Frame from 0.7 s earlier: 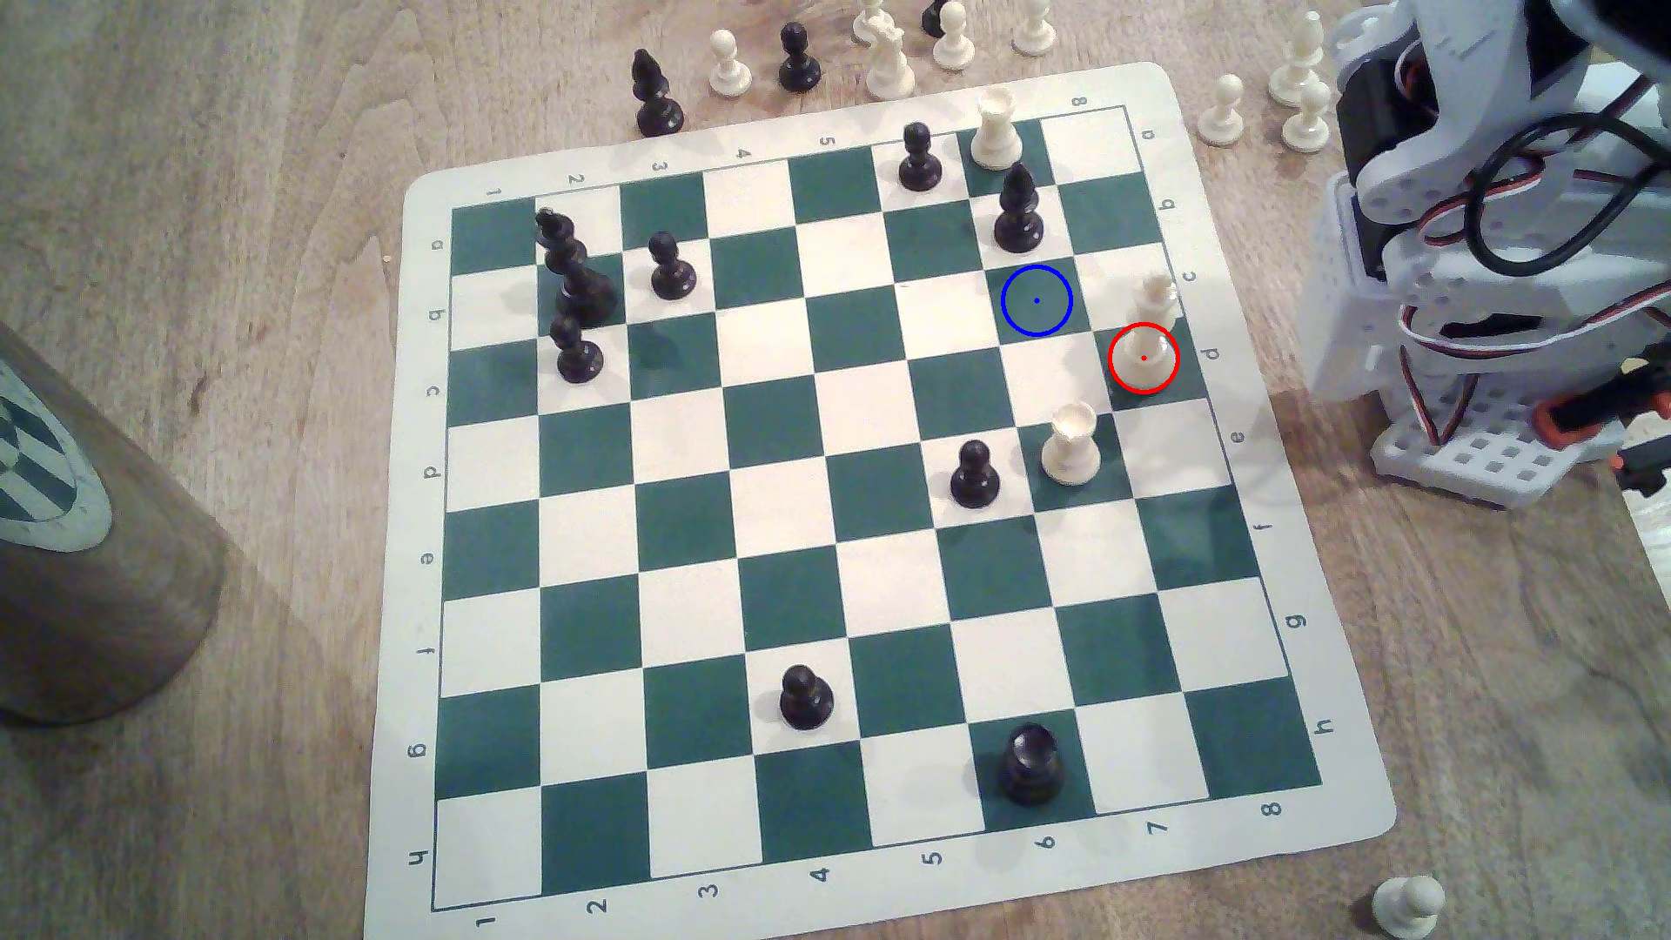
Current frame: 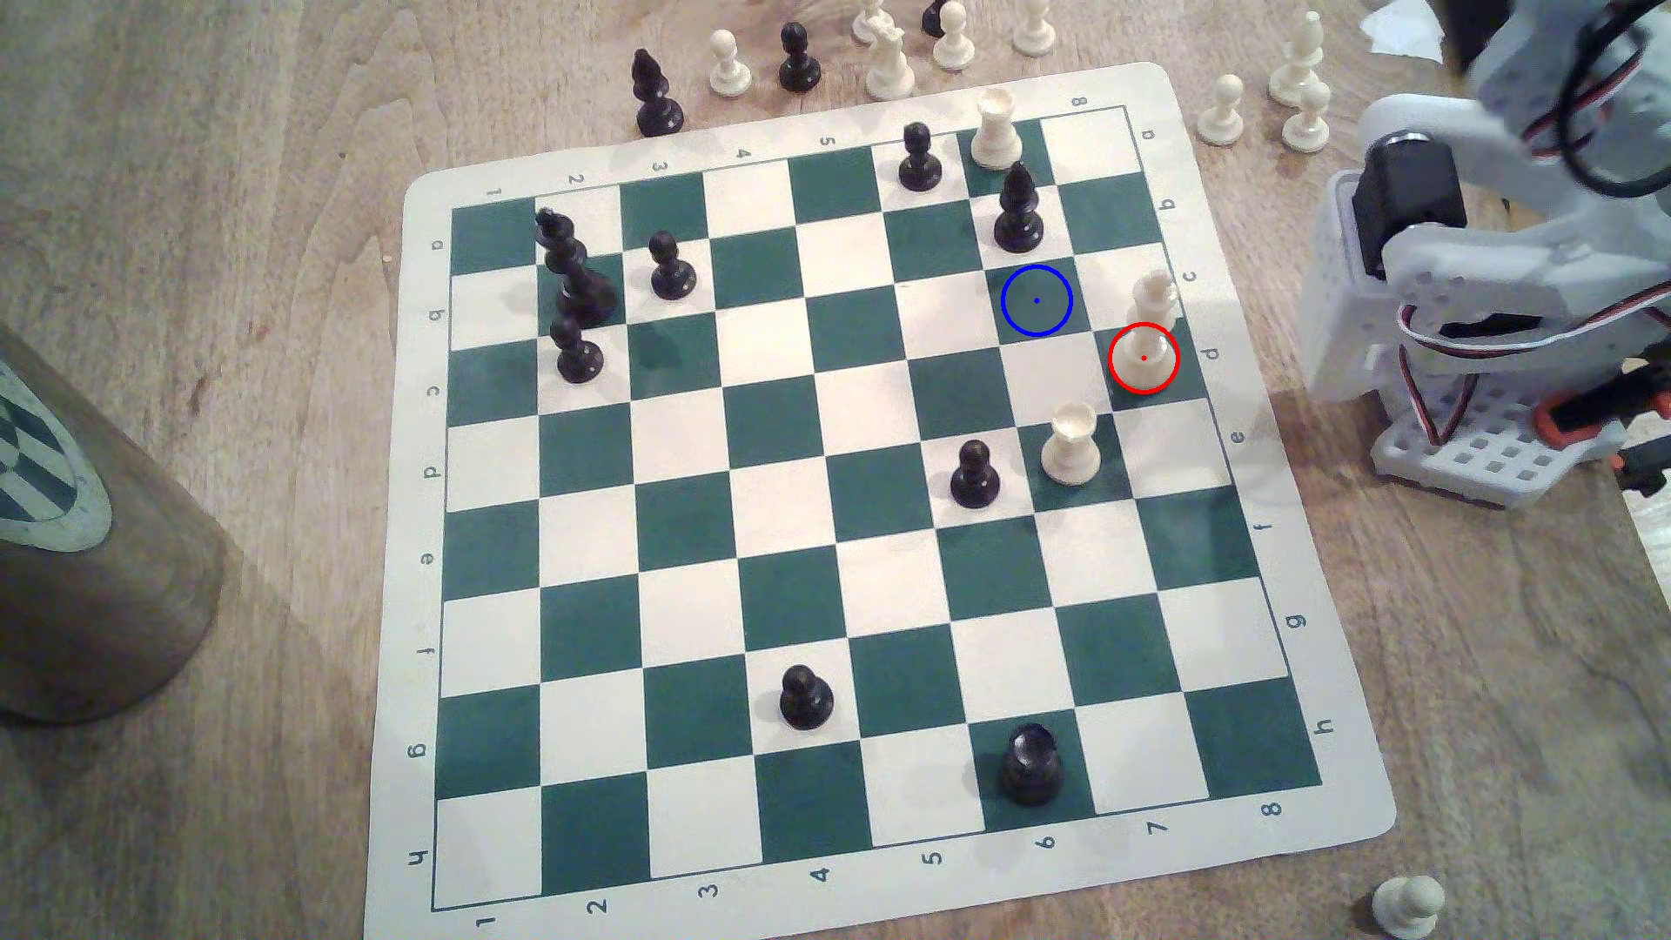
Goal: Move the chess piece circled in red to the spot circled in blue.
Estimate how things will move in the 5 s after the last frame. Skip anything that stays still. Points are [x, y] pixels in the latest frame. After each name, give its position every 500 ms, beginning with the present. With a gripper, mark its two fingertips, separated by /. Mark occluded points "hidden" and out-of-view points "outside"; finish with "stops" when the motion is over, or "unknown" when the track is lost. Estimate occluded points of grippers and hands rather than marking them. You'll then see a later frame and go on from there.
white gripper with red tips: outside outside outside [1243, 44]/[1266, 0] [1180, 188]/[1219, 112] [1179, 281]/[1202, 210] [1178, 352]/[1189, 285] [1156, 361]/[1166, 299] [1144, 368]/[1153, 309] [1144, 364]/[1154, 318] [1146, 342]/[1156, 309]

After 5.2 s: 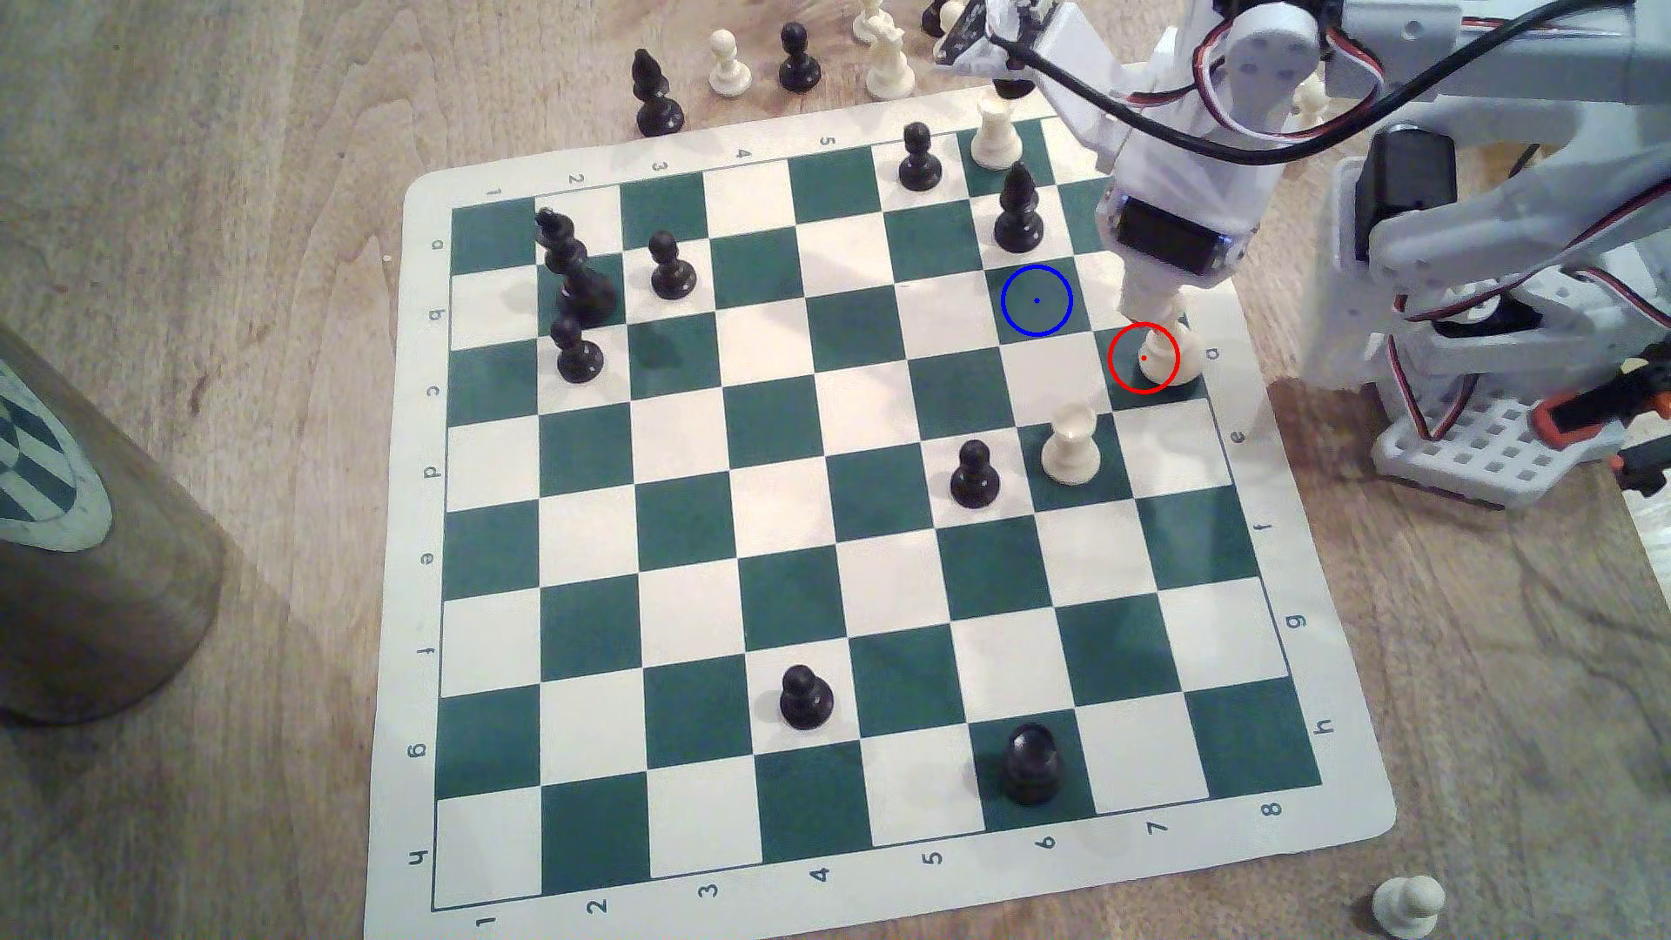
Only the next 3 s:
white chess king: [1167, 329] [1087, 257] [1036, 221] [1029, 239] [1025, 255] [1030, 264] [1034, 272]
white gripper with red tips: [1149, 332]/[1159, 303] [1070, 248]/[1084, 225] [1020, 206]/[1036, 186] [1012, 227]/[1029, 206] [1006, 244]/[1024, 224] [1010, 252]/[1028, 231] [1013, 258]/[1031, 238]

